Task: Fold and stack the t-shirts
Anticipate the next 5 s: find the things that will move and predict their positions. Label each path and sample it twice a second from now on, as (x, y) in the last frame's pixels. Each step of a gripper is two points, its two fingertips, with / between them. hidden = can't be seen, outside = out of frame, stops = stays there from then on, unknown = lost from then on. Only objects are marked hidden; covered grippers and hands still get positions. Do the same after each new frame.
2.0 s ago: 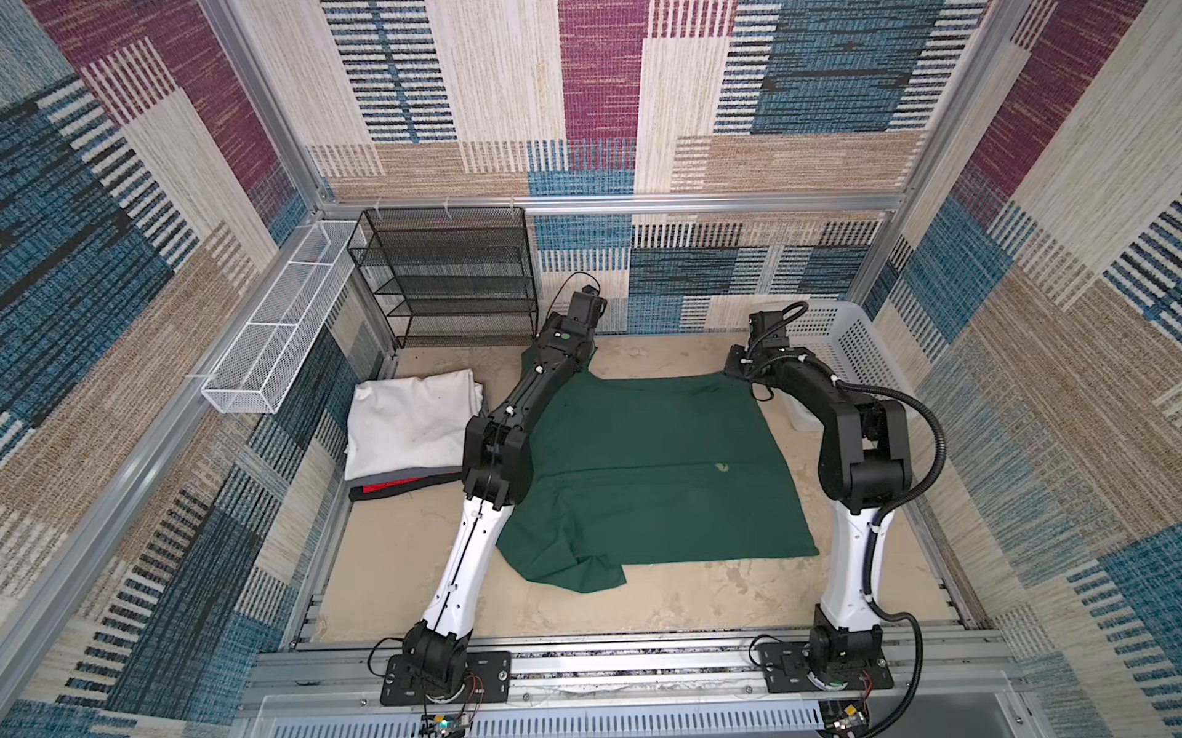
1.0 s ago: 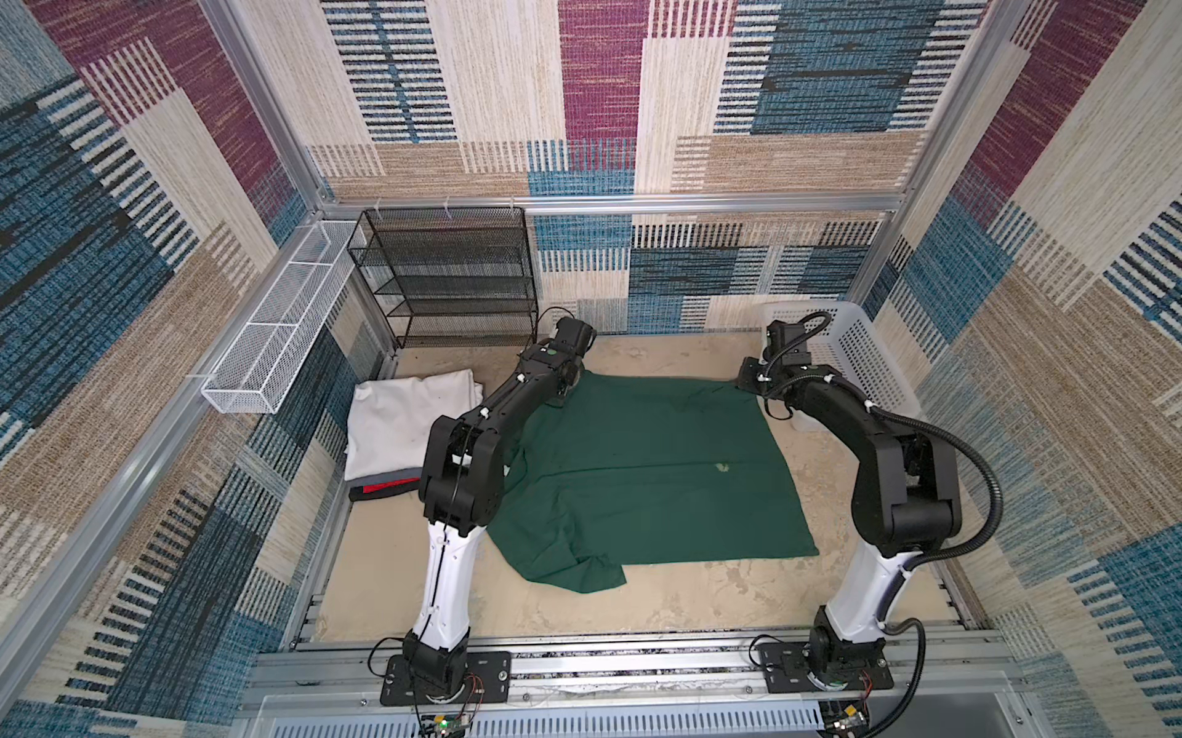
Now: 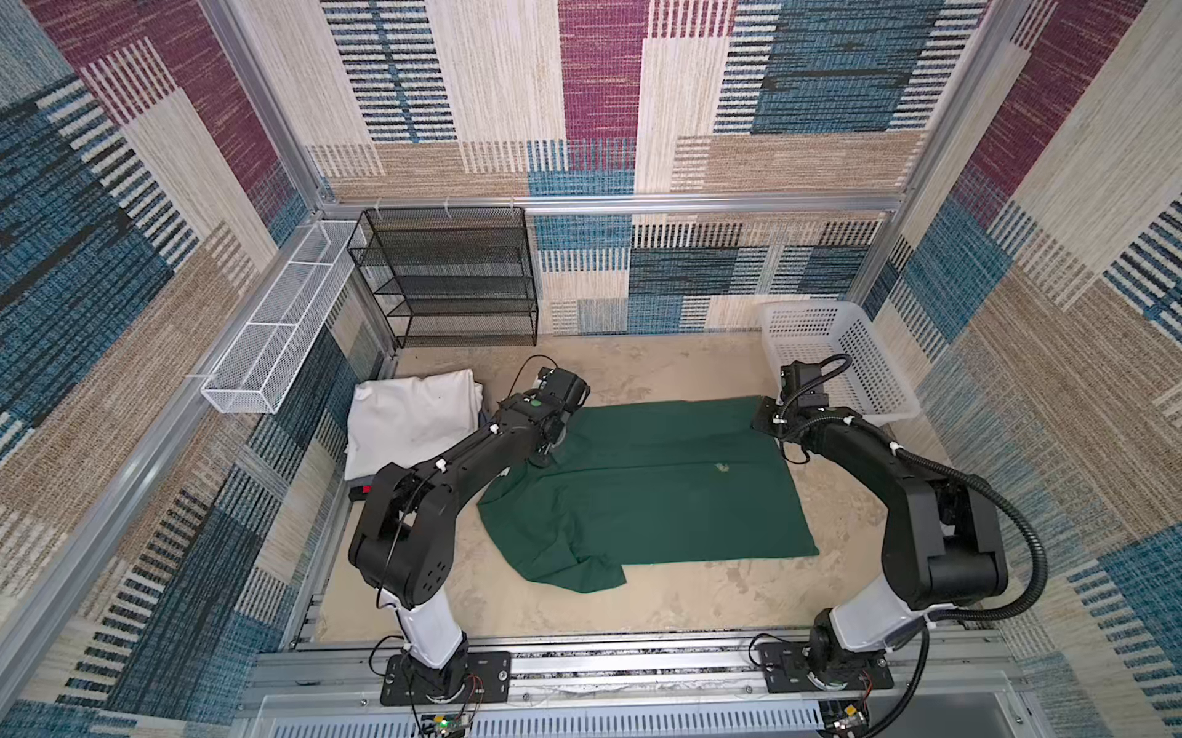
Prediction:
left gripper: (554, 434)/(561, 434) (519, 424)/(526, 424) (528, 415)/(534, 411) (528, 412)/(534, 409) (526, 410)/(532, 407) (524, 410)/(530, 406) (515, 406)/(520, 403) (505, 404)/(511, 399) (510, 423)/(518, 413) (521, 483)/(528, 468) (549, 558)/(554, 539)
right gripper: (759, 419)/(763, 424) (759, 421)/(763, 426) (754, 423)/(757, 428) (740, 407)/(743, 413) (733, 401)/(737, 407) (732, 400)/(736, 406) (738, 398)/(741, 404) (736, 392)/(740, 400) (730, 390)/(737, 404) (749, 434)/(758, 451) (767, 473)/(773, 490)

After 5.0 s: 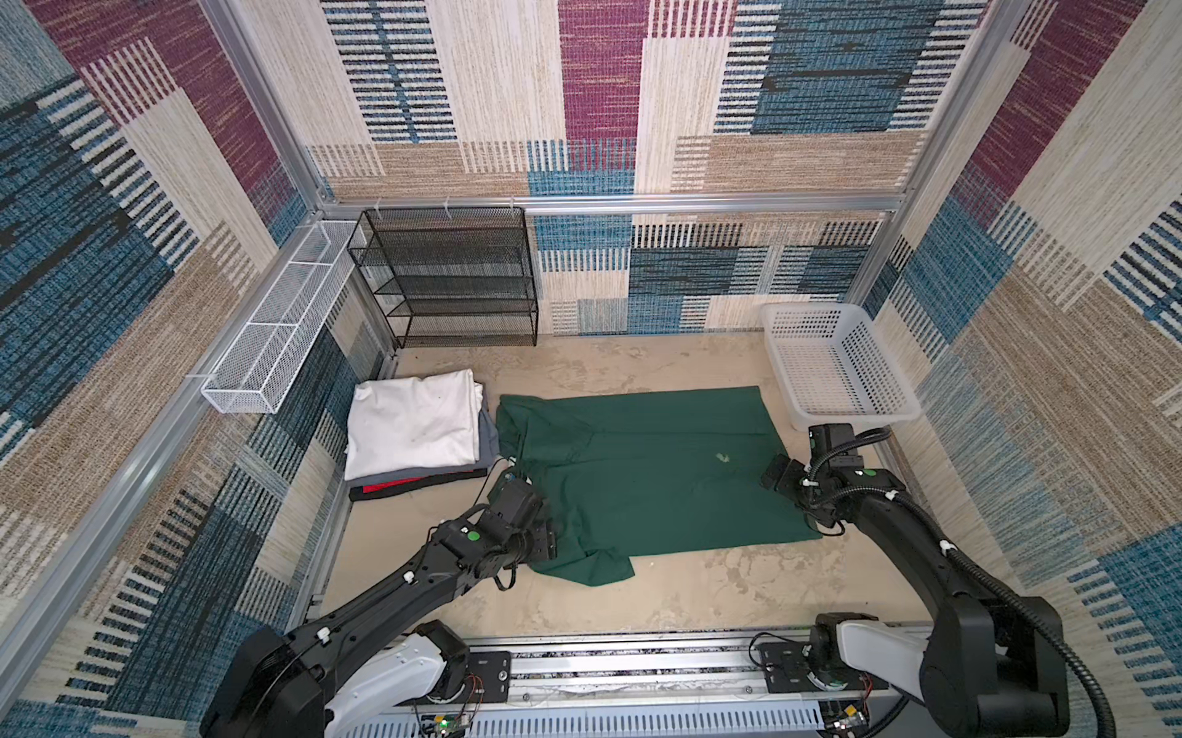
left gripper: (549, 557)/(554, 539) (546, 562)/(551, 547) (527, 553)/(531, 540) (533, 554)/(537, 539) (561, 561)/(565, 545) (561, 557)/(565, 542) (512, 561)/(515, 546) (539, 548)/(541, 530) (559, 567)/(564, 552) (571, 583)/(578, 571) (555, 581)/(561, 572)
right gripper: (766, 472)/(772, 489) (775, 485)/(781, 501) (774, 482)/(781, 498) (774, 480)/(781, 496) (774, 480)/(781, 496) (774, 480)/(781, 496) (776, 478)/(783, 494) (744, 489)/(752, 506) (745, 502)/(748, 521) (746, 513)/(744, 533) (746, 516)/(745, 535)

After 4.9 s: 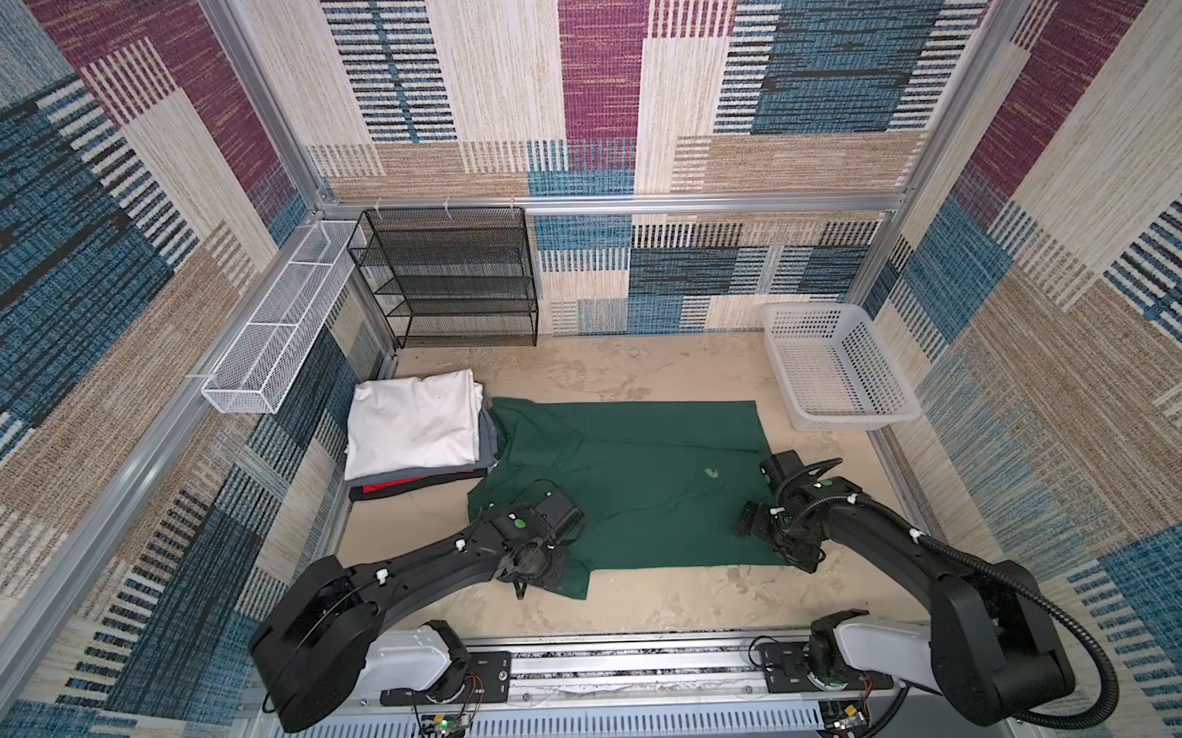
dark green t-shirt: (628, 489) (628, 491) (628, 490) (624, 483) (619, 474) (619, 466) (621, 462) (624, 459) (627, 459) stops
left gripper: (558, 583)/(563, 574) (546, 574)/(551, 567) (533, 566)/(539, 559) (532, 535)/(537, 527) (532, 496)/(537, 489) (526, 477)/(531, 470) (526, 463)/(532, 455) (529, 454)/(535, 446) (532, 454)/(537, 446) (534, 454)/(540, 446) (541, 445)/(546, 438)
right gripper: (744, 513)/(742, 533) (755, 528)/(755, 542) (756, 531)/(758, 540) (749, 508)/(751, 518) (741, 480)/(742, 489) (744, 478)/(746, 487) (745, 464)/(747, 473) (746, 456)/(748, 465) (755, 466)/(757, 475) (765, 476)/(766, 485) (764, 474)/(766, 483)

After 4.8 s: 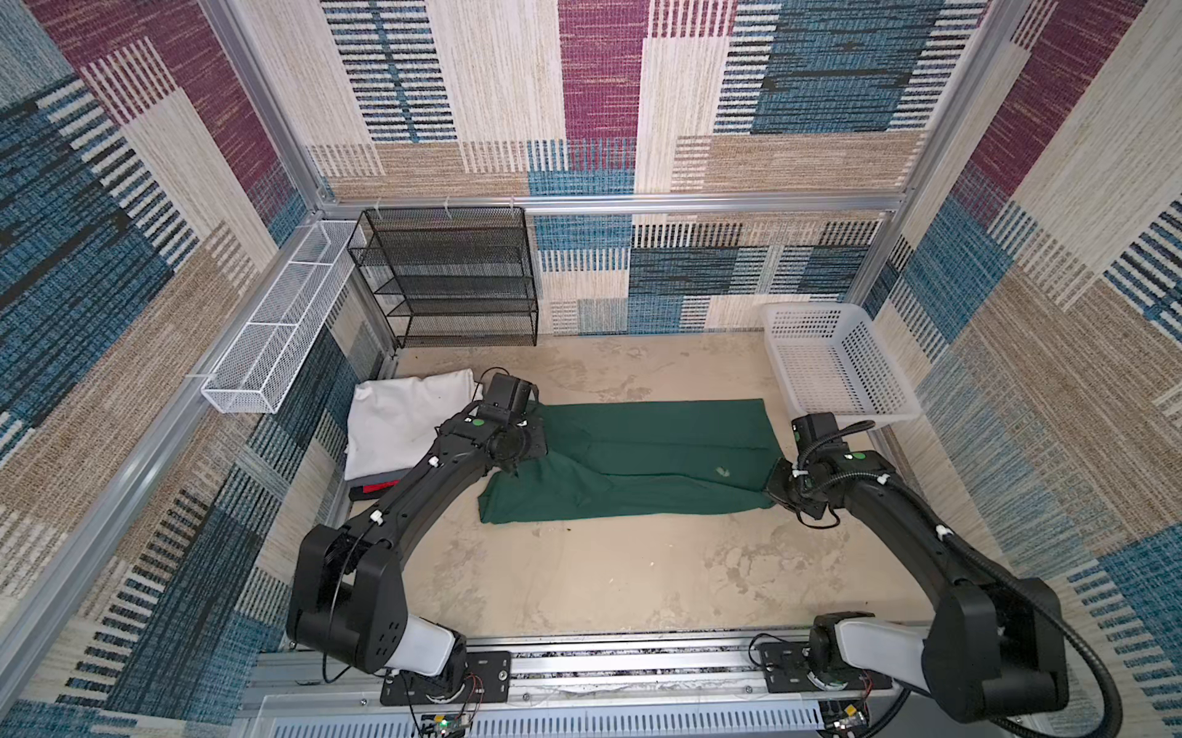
left gripper: (536, 454)/(541, 446) (544, 435)/(551, 428) (549, 436)/(559, 430) (556, 461)/(567, 454) (539, 472)/(552, 465) (523, 489)/(532, 478) (505, 512)/(513, 501) stops
right gripper: (770, 482)/(772, 491) (762, 465)/(764, 474) (766, 460)/(768, 470) (768, 472)/(772, 483) (759, 450)/(763, 463) (700, 435)/(704, 450) (595, 468)/(605, 480) (584, 477)/(594, 488) (589, 464)/(596, 473) (603, 444)/(611, 453) (598, 439)/(609, 450)

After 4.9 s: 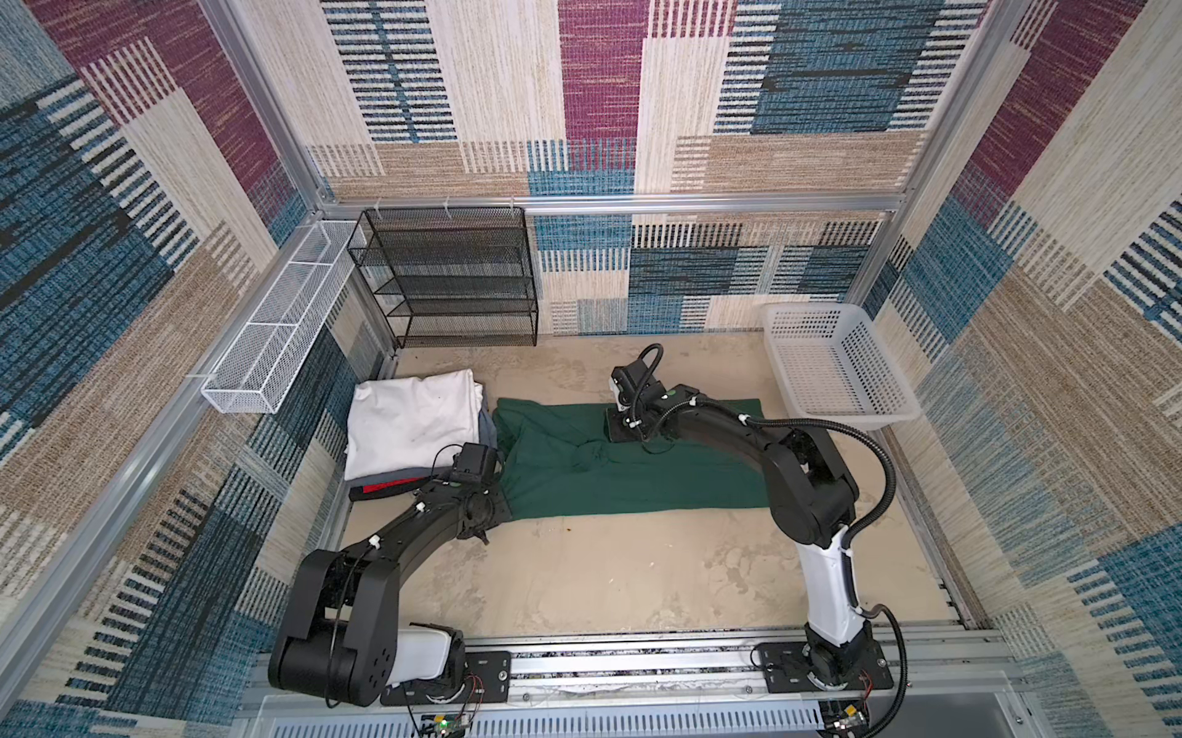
right gripper: (606, 432)/(615, 441) (569, 470)/(583, 484) (554, 476)/(569, 491) (554, 469)/(565, 482) (551, 456)/(561, 468) (555, 436)/(563, 446) (551, 432)/(561, 443) (542, 439)/(556, 452) (540, 446)/(553, 458) (547, 436)/(557, 446) (553, 423)/(562, 431)

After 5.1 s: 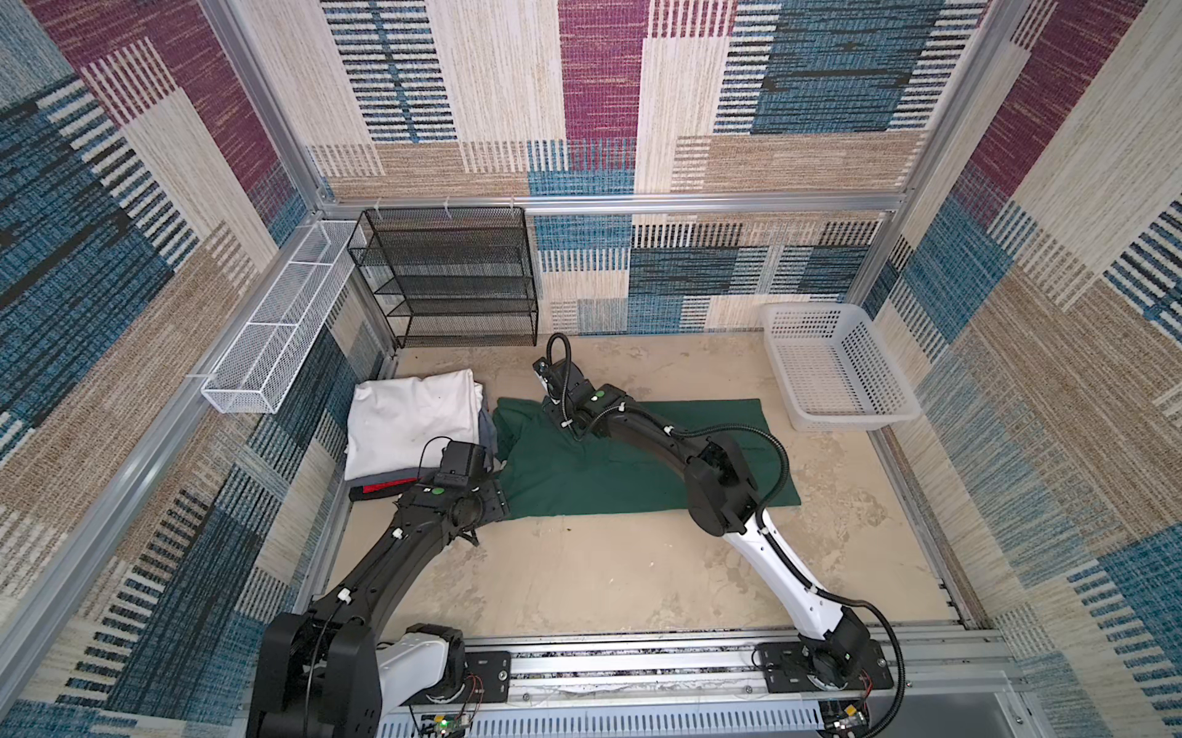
dark green t-shirt: (639, 456) (639, 456) (643, 454) (652, 456) (654, 456) (654, 454) (655, 467) (660, 484) (657, 485) (655, 484) (663, 472)
left gripper: (499, 515)/(506, 504) (510, 498)/(517, 485) (556, 465)/(563, 454) (564, 439)/(574, 432) (561, 408)/(572, 402) (569, 392)/(580, 387) (581, 390)/(592, 384) (595, 391)/(605, 380) (584, 397)/(593, 378) (602, 461)/(610, 443) (614, 482)/(621, 463)
right gripper: (554, 421)/(563, 428) (593, 415)/(602, 428) (656, 417)/(663, 428) (674, 430)/(682, 441) (685, 444)/(693, 455) (693, 468)/(700, 479) (688, 500)/(698, 511) (666, 502)/(675, 515) (640, 420)/(647, 434) (625, 414)/(633, 427) (634, 401)/(643, 414)

